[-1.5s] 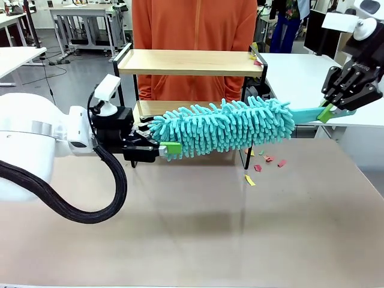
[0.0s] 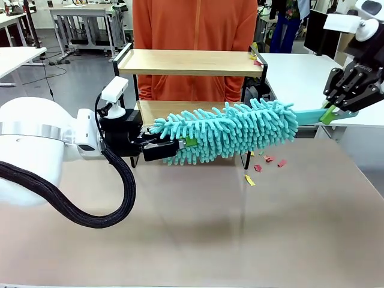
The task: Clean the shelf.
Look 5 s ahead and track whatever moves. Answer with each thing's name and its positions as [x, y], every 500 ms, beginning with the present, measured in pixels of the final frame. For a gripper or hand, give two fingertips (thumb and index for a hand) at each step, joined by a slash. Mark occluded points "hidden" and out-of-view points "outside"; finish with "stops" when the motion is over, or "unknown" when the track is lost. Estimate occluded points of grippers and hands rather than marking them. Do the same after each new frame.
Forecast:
turquoise microfiber duster: [241, 129] [241, 129] [245, 131] [248, 133] [237, 114] [184, 58] [94, 9] [46, 26] [41, 49] [45, 67] [47, 70]
robot's left gripper: [201, 140]/[201, 135] [198, 138]/[199, 134] [200, 139]/[201, 135] [200, 139]/[201, 135] [198, 134]/[198, 131] [150, 46]/[149, 43] [60, 11]/[56, 10] [19, 29]/[13, 28] [40, 65]/[35, 65] [37, 75]/[32, 75] [39, 75]/[34, 75]
robot's right gripper: [318, 120]/[321, 122] [316, 116]/[326, 125] [334, 78]/[348, 87] outside outside stops

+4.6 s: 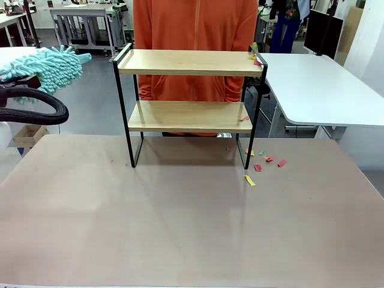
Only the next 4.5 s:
turquoise microfiber duster: [46, 71] [47, 70] [49, 70] [50, 71] [51, 71] [54, 73] [56, 75] [62, 75] [86, 82] [135, 101]
human hand: outside outside outside [78, 56]/[89, 67] [78, 56]/[88, 67] [80, 57]/[91, 68] [84, 59]/[95, 70] [91, 59]/[101, 72] [104, 70]/[112, 81] [127, 96]/[133, 99]
robot's left gripper: [38, 75]/[33, 75] [39, 75]/[34, 75] [39, 75]/[34, 75] [40, 75]/[34, 75] [47, 75]/[22, 75] [15, 31]/outside outside outside stops

